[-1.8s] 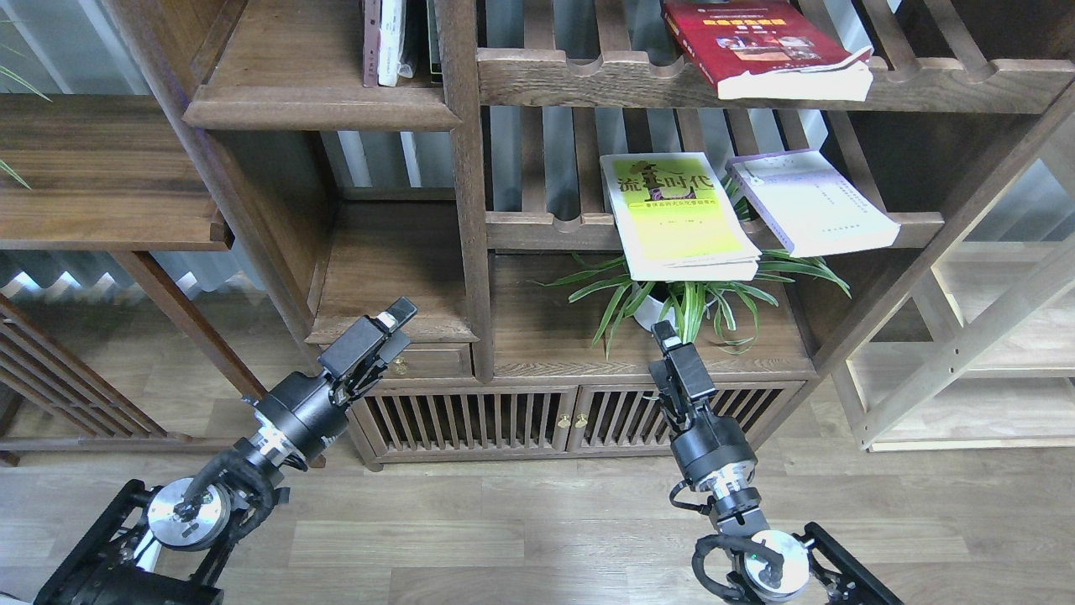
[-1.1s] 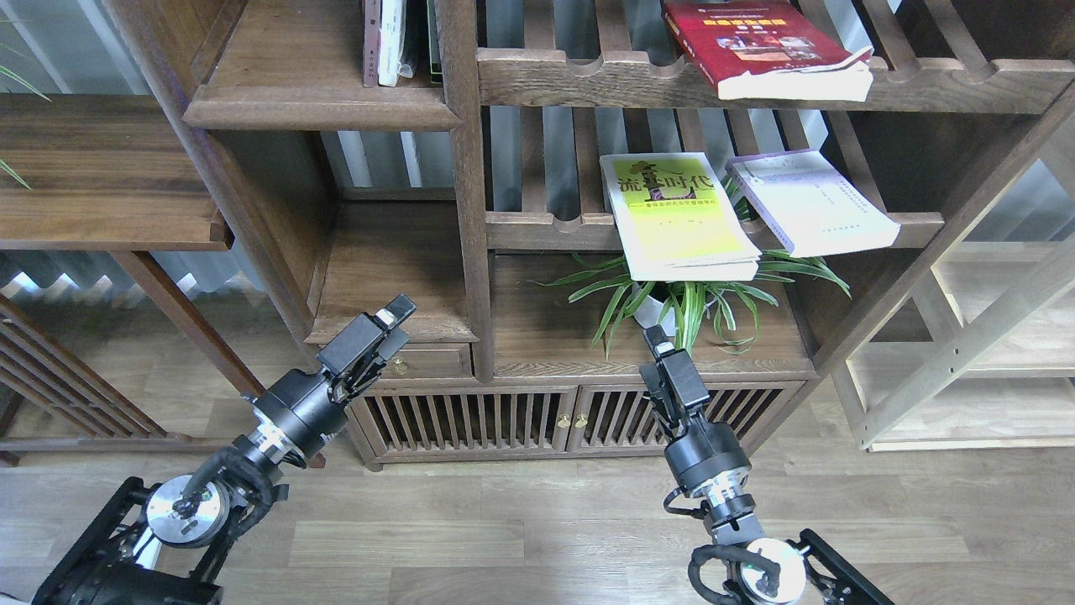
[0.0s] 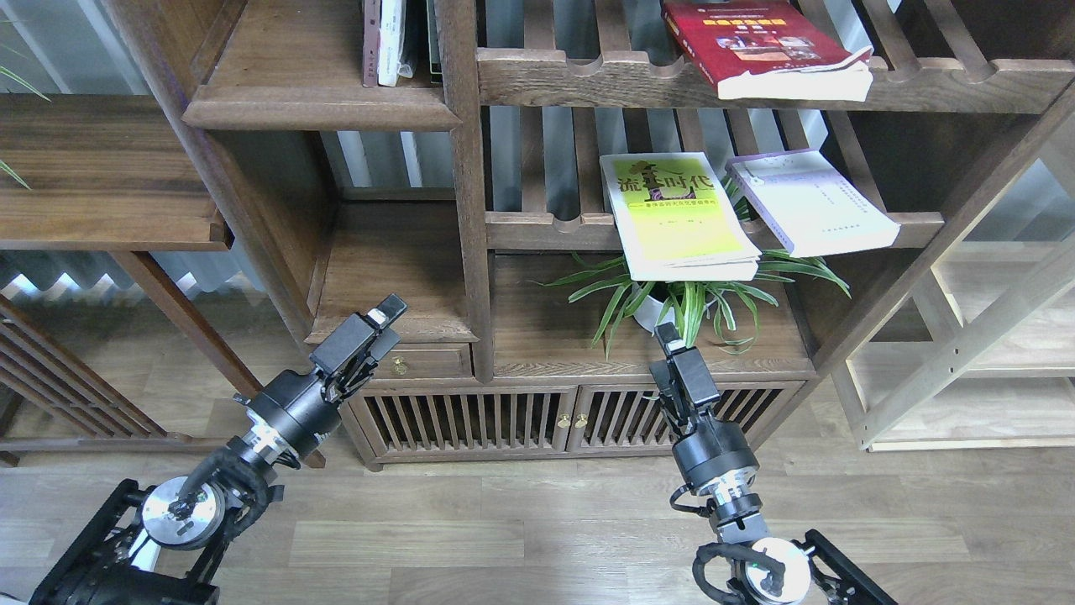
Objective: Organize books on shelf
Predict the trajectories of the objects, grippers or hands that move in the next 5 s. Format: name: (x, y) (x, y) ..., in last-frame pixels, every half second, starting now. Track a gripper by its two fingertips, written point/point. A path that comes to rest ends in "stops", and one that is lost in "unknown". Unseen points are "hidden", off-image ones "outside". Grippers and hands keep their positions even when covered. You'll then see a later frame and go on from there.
robot's left gripper: (382, 295)/(438, 349) (358, 280)/(420, 328) (367, 287)/(427, 336) (359, 287)/(420, 334) (359, 285)/(420, 332) (354, 290)/(416, 335) (354, 292)/(415, 338) (353, 301)/(413, 345) stops
robot's right gripper: (694, 337)/(628, 359) (701, 340)/(635, 361) (702, 343)/(635, 363) (727, 341)/(659, 358) (741, 305)/(674, 321) (754, 280)/(686, 293) (747, 283)/(682, 295) (729, 268)/(665, 284) (723, 261)/(660, 279) (720, 253)/(672, 267) (707, 253)/(675, 263)

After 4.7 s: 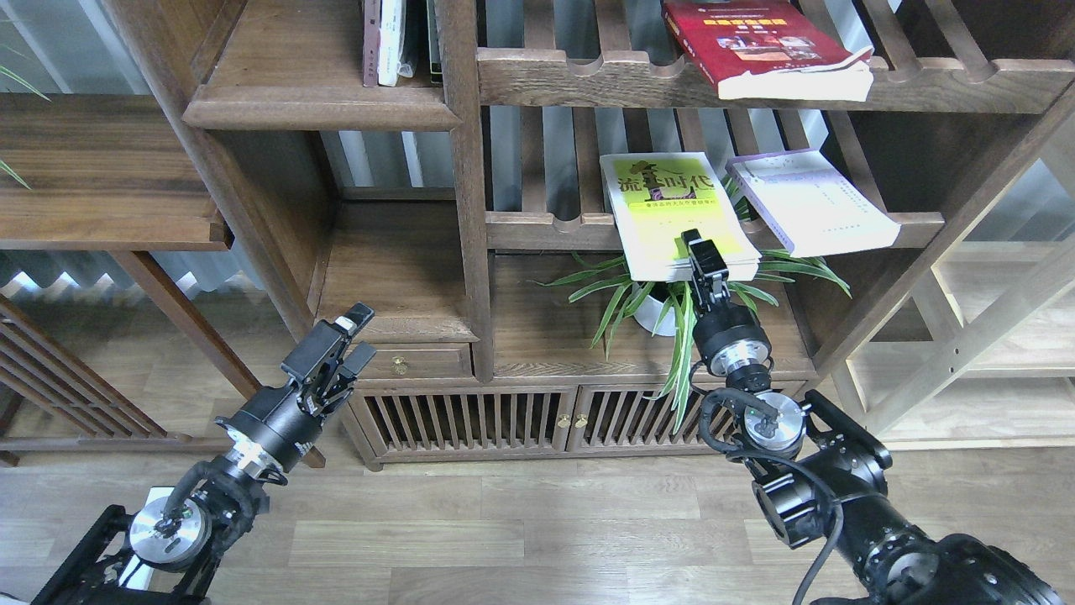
yellow-green book: (679, 215) (677, 217) (659, 210) (640, 224) (630, 251) (652, 313) (652, 411) (557, 453) (492, 481) (445, 506) (445, 505)
robot's left gripper: (352, 308)/(411, 352) (352, 309)/(411, 353) (350, 317)/(410, 360) (348, 338)/(406, 379) (356, 358)/(412, 400) (378, 407)/(431, 451) (380, 460)/(431, 504) (369, 476)/(420, 519) (360, 501)/(411, 540) (360, 508)/(410, 547) (369, 495)/(418, 536)
robot's right gripper: (712, 252)/(673, 264) (705, 251)/(682, 258) (669, 239)/(666, 241) (650, 256)/(648, 258) (638, 287)/(636, 288) (684, 366)/(682, 366) (682, 442)/(680, 443) (583, 469)/(581, 470) (497, 494)/(496, 496) (478, 525)/(476, 527) (477, 530)/(476, 532)

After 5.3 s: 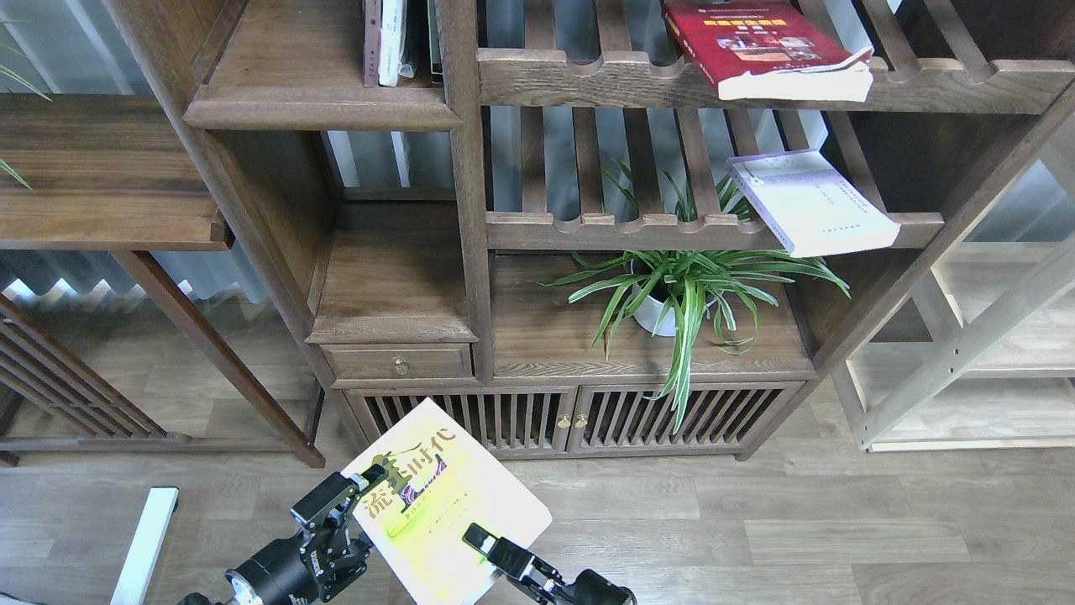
yellow-green book: (445, 504) (443, 506) (439, 505) (437, 503) (436, 506) (424, 508) (383, 485) (344, 421) (311, 365) (243, 328) (174, 291)
robot's left gripper: (375, 478)/(423, 520) (390, 485)/(431, 524) (411, 494)/(434, 517) (428, 504)/(442, 519) (436, 509)/(437, 511) (424, 509)/(425, 510) (384, 488)/(386, 489) (339, 425)/(341, 426) (338, 366)/(339, 367) (259, 318)/(261, 319) (181, 294)/(183, 296)
robot's right gripper: (477, 530)/(475, 532) (477, 529)/(475, 532) (477, 529)/(475, 531) (477, 528)/(475, 531) (478, 527)/(474, 532) (502, 500)/(470, 548) (600, 482)/(556, 533) (651, 463)/(604, 505) (660, 436)/(611, 475) stops

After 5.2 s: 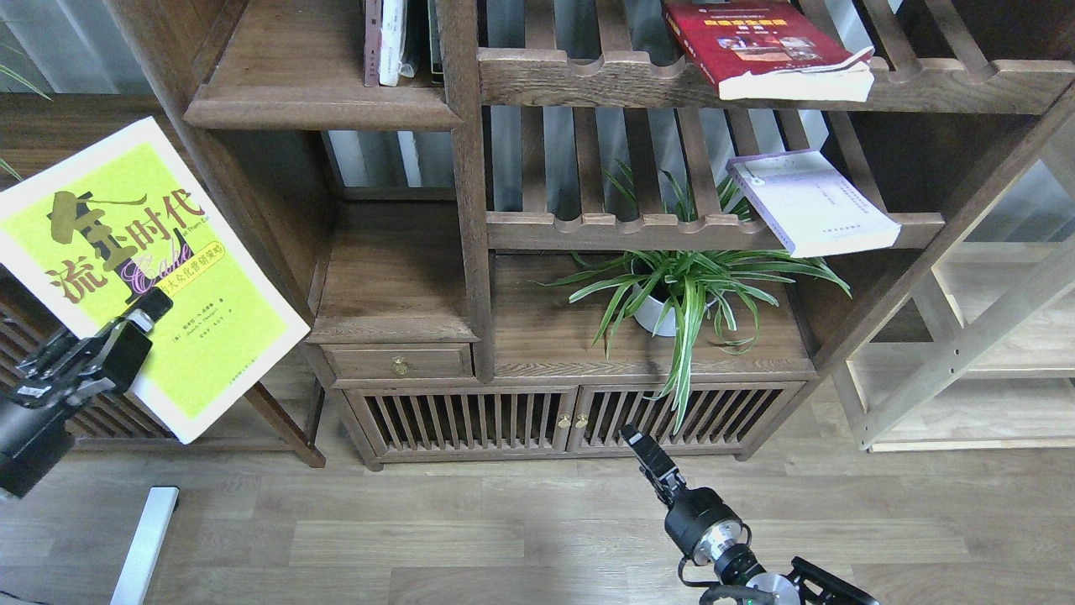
yellow-green book: (144, 276) (80, 133) (87, 41) (121, 14) (181, 10) (247, 4) (280, 5) (301, 16) (302, 23) (302, 32) (315, 35)
robot's left gripper: (158, 286)/(160, 288) (58, 120)/(61, 122) (41, 3)/(44, 6) outside outside outside outside outside outside outside outside

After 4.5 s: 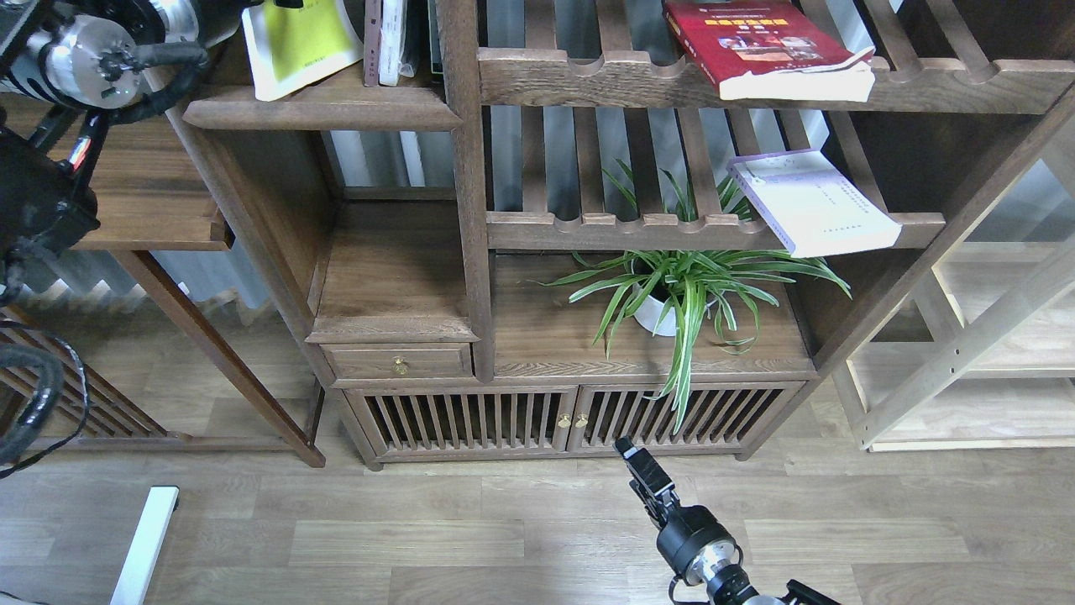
robot's left gripper: outside outside outside outside outside outside/(300, 16) outside/(316, 27) (311, 40)/(389, 140) (335, 265)/(398, 328) (324, 292)/(385, 350) (322, 292)/(383, 350)
robot's right gripper: (658, 448)/(607, 483) (658, 447)/(607, 482) (659, 450)/(607, 485) (661, 454)/(609, 488) (667, 451)/(614, 483) (672, 444)/(618, 474) (658, 425)/(602, 453) (676, 415)/(619, 440) (734, 358)/(673, 375) (832, 308)/(764, 312) (868, 251)/(796, 255)

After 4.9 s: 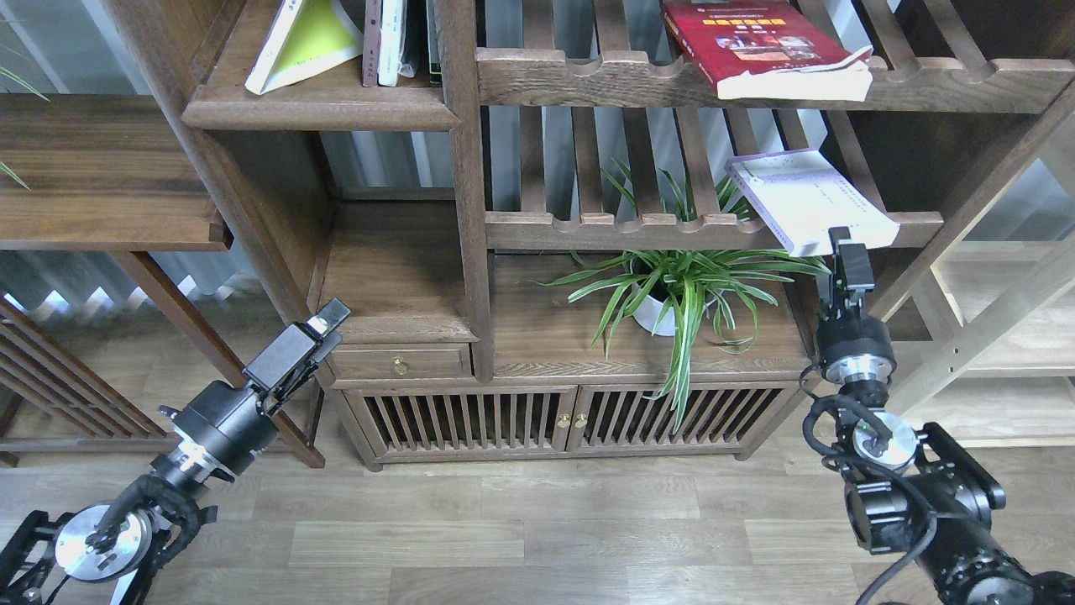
pale lavender book: (811, 203) (811, 203) (811, 203) (811, 203) (811, 203) (811, 203) (820, 189) (816, 227) (803, 297) (761, 402) (625, 405)
robot's left gripper: (323, 292)/(384, 350) (312, 290)/(373, 348) (308, 291)/(370, 349) (299, 293)/(361, 351) (298, 293)/(361, 350) (294, 293)/(357, 350) (292, 295)/(355, 352) (291, 297)/(354, 353) (299, 311)/(360, 366) (320, 357)/(378, 412) (351, 443)/(405, 492)
robot's right gripper: (867, 257)/(796, 261) (863, 238)/(791, 242) (853, 237)/(782, 243) (867, 235)/(797, 240) (856, 238)/(803, 242) (840, 235)/(817, 237) (831, 229)/(828, 229) (835, 275)/(833, 276) (806, 355)/(804, 355) (781, 444)/(778, 444) (631, 436)/(630, 438)

